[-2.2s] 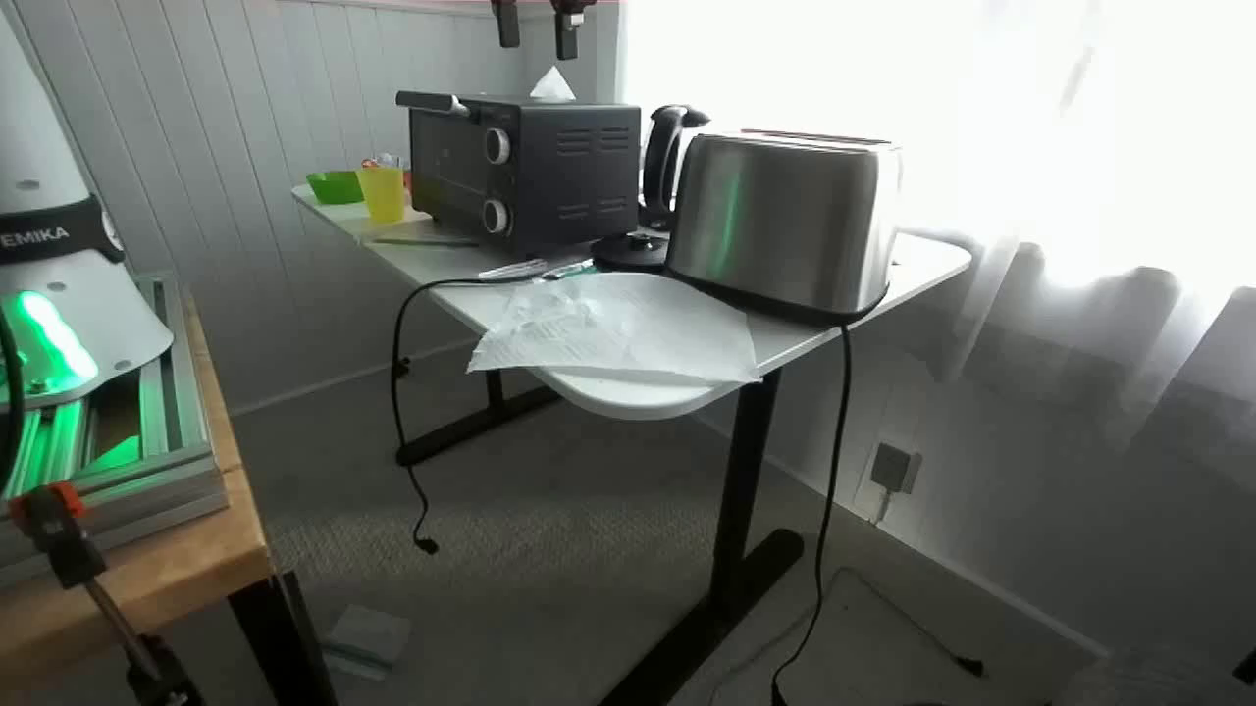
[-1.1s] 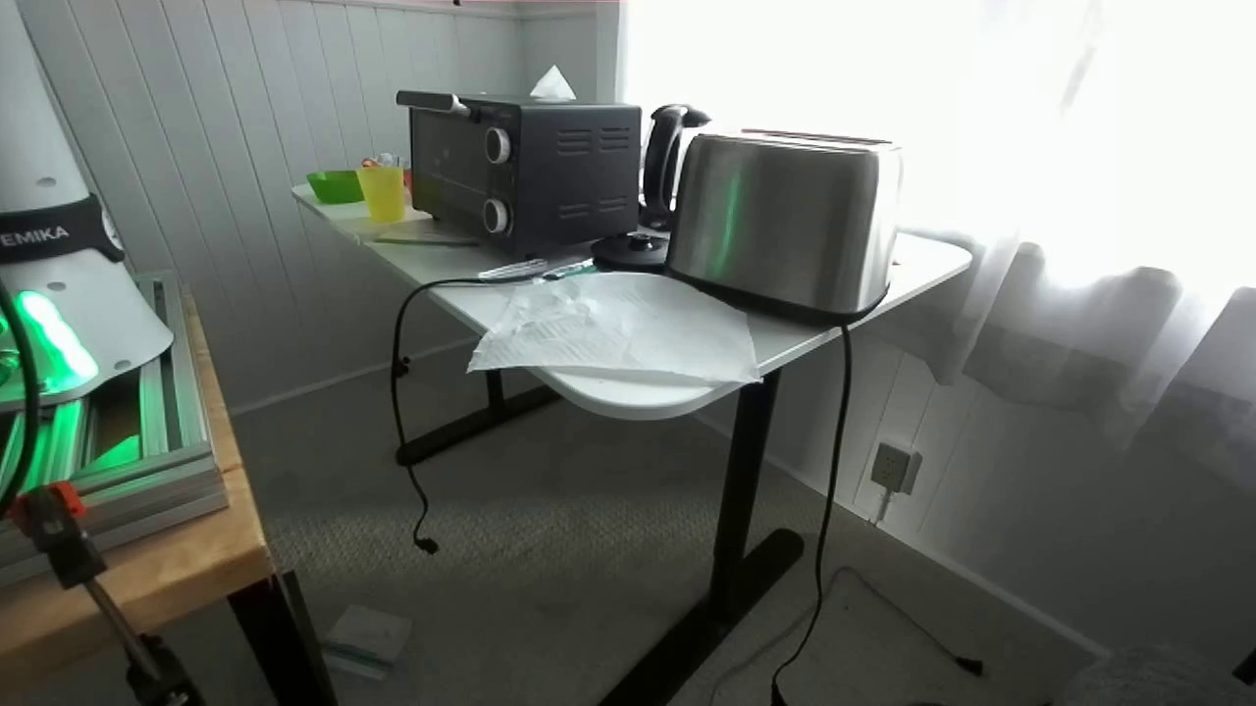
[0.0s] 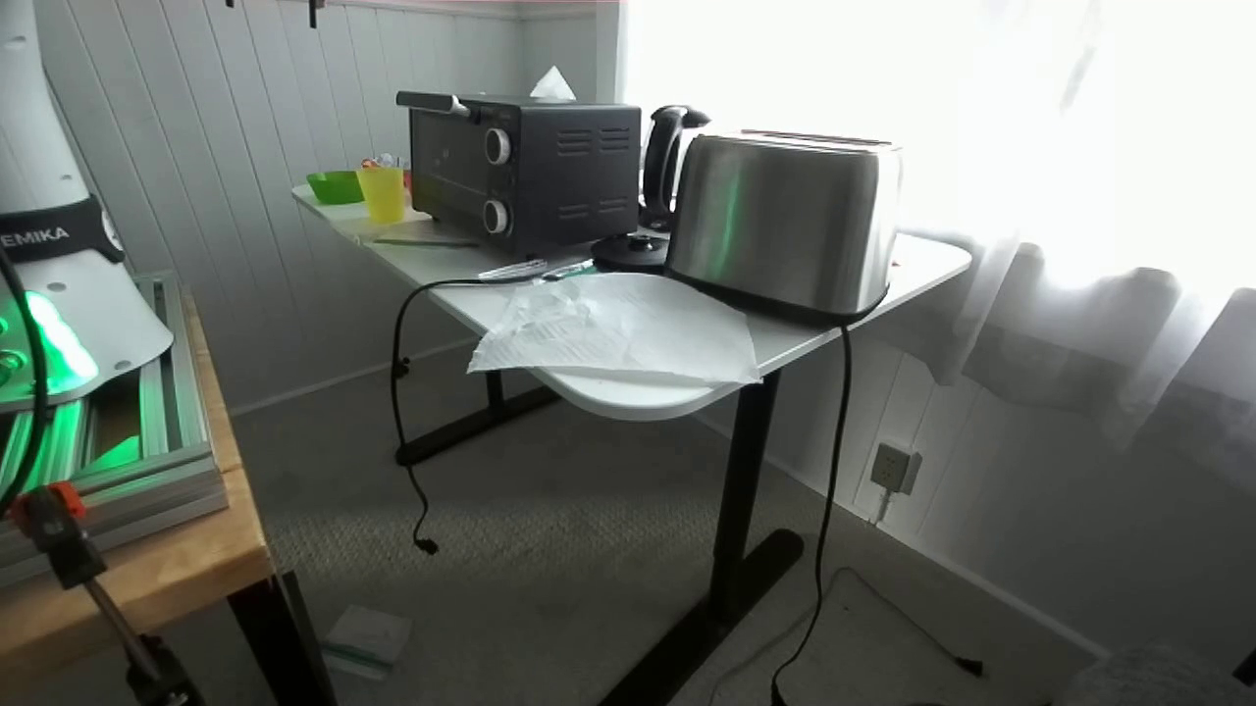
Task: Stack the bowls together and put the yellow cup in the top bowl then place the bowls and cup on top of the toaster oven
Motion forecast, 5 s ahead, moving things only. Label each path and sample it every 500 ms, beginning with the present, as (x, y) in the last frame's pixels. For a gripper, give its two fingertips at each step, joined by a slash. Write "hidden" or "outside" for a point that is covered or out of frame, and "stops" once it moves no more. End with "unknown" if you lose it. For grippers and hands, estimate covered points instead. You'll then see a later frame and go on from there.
gripper: (313, 27)/(238, 8) (301, 24)/(225, 3) (244, 20)/(170, 4) (271, 53)/(207, 46) (272, 54)/(208, 47) (276, 83)/(214, 80) (298, 113)/(241, 115) (311, 137)/(260, 142) (319, 152)/(271, 158) (318, 171)/(280, 174) (313, 187)/(300, 188)

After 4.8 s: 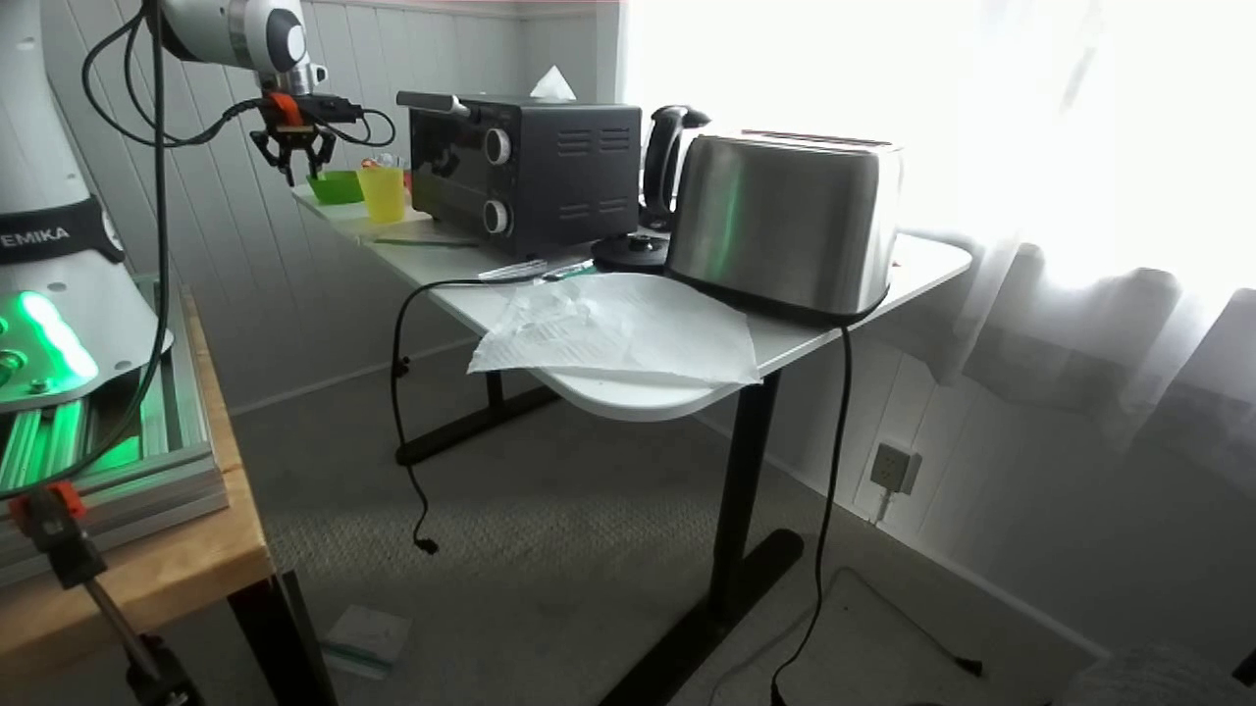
green bowl: (337, 186) (345, 181) (379, 150) (410, 146) (415, 161) (418, 167) (421, 171) (423, 173) (425, 174) stops
gripper: (314, 182)/(291, 184) (317, 177)/(314, 177) (345, 142)/(344, 142) (385, 141)/(384, 141) (387, 154)/(385, 155) (399, 161)/(398, 162) (407, 162)/(394, 165) (416, 147)/(382, 156) (409, 154)/(390, 159) (400, 165)/(398, 165) (403, 166)/(394, 169)

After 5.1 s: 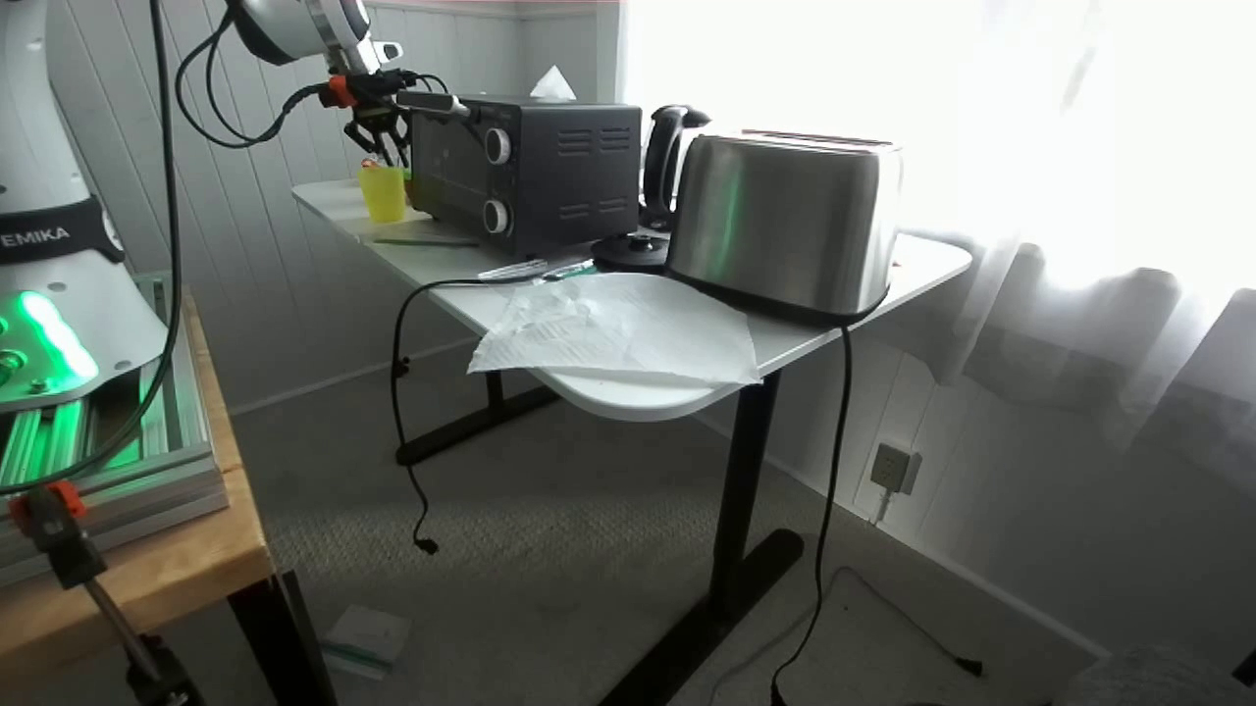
gripper: (405, 165)/(393, 168) (402, 138)/(367, 148) (381, 111)/(334, 127) (357, 114)/(306, 132) (355, 129)/(303, 145) (360, 155)/(308, 168) (354, 174)/(320, 182) (355, 178)/(326, 184) (373, 173)/(322, 183) (370, 184)/(328, 191) (369, 162)/(354, 165)

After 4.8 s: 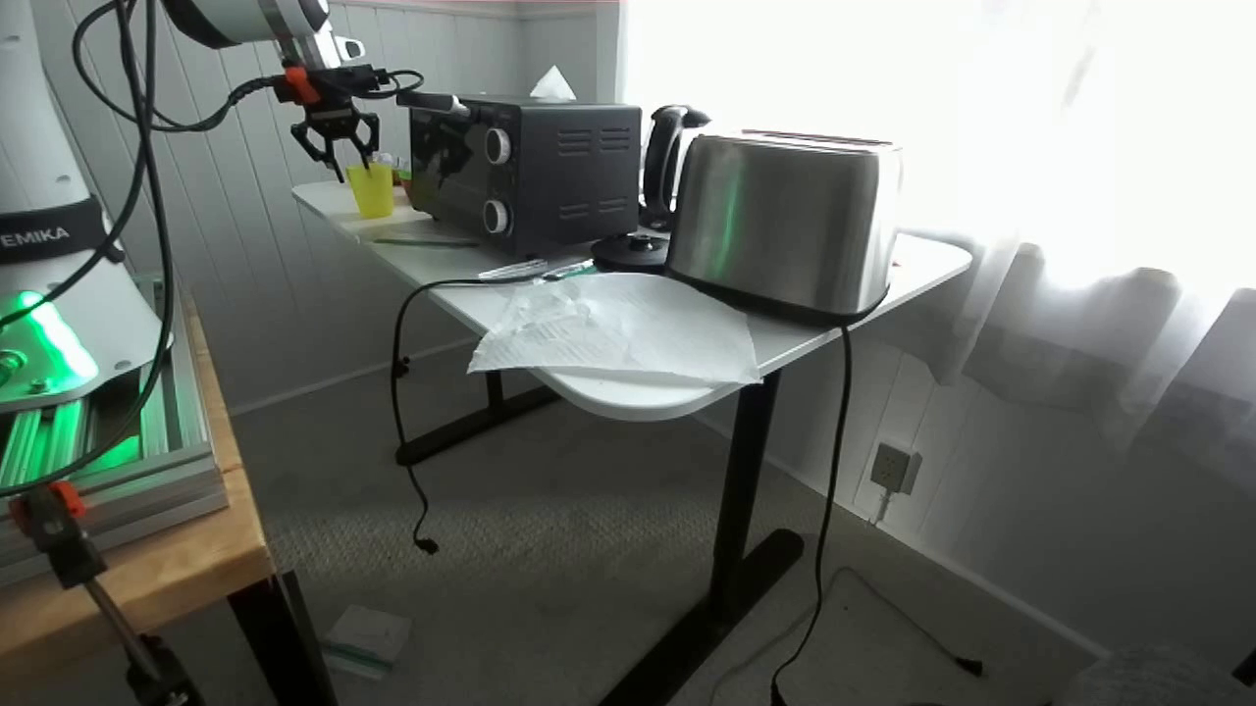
yellow cup: (371, 190) (373, 188) (367, 188) (367, 188) (371, 185) (376, 181) (381, 176) (396, 148) (418, 137) (419, 148) (419, 160)
gripper: (369, 175)/(343, 180) (369, 144)/(368, 144) (375, 146)/(359, 150) (379, 151)/(337, 161) (373, 164)/(327, 172) (360, 181)/(339, 184) (361, 170)/(359, 170) (377, 140)/(374, 141) (400, 133)/(398, 133) (406, 157)/(400, 158) (409, 162)/(379, 166)

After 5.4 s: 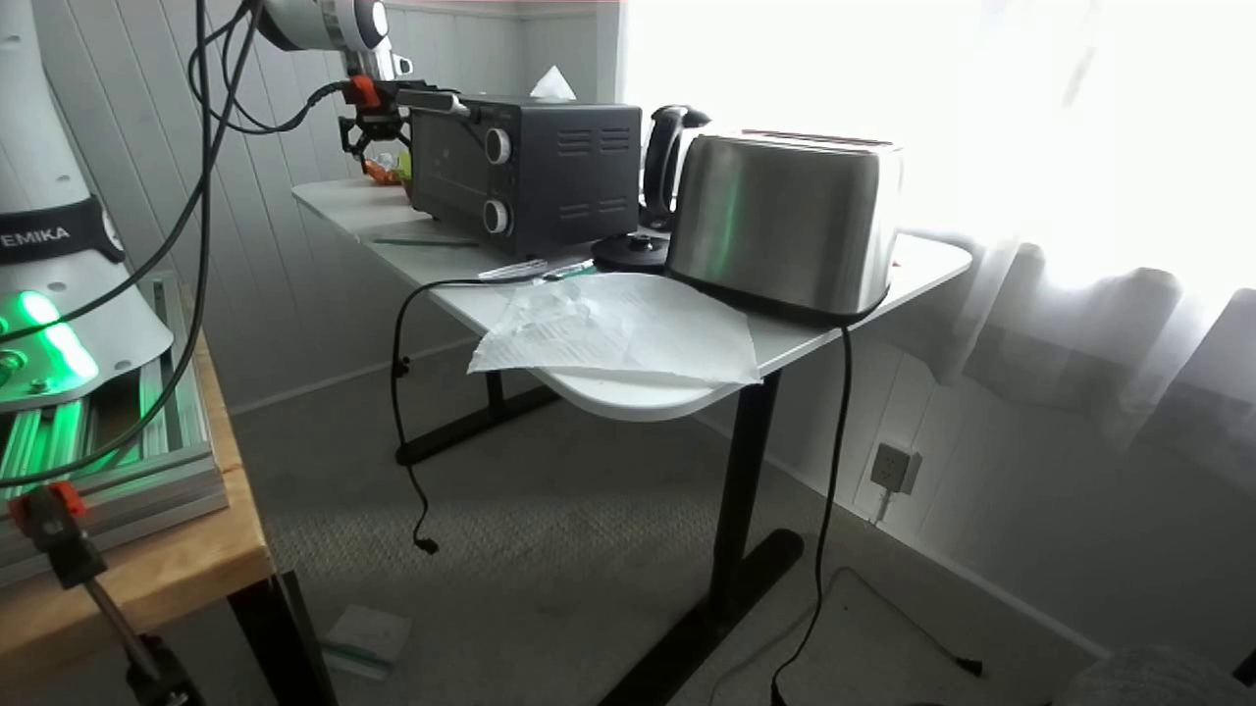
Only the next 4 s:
green bowl: (428, 184) (425, 184) (418, 180) (419, 139) (421, 72) (433, 43) (448, 47) (455, 73) (455, 73)
yellow cup: (420, 169) (415, 171) (408, 167) (407, 127) (405, 53) (414, 19) (428, 22) (442, 51) (442, 51)
red bowl: (430, 192) (427, 192) (420, 186) (421, 146) (423, 79) (435, 51) (449, 55) (457, 78) (457, 78)
gripper: (412, 169)/(368, 173) (405, 184)/(377, 187) (396, 183)/(391, 184) (395, 149)/(391, 150) (395, 69)/(391, 70) (400, 30)/(396, 31) (421, 49)/(417, 51) (435, 55)/(416, 61) outside/(386, 12)

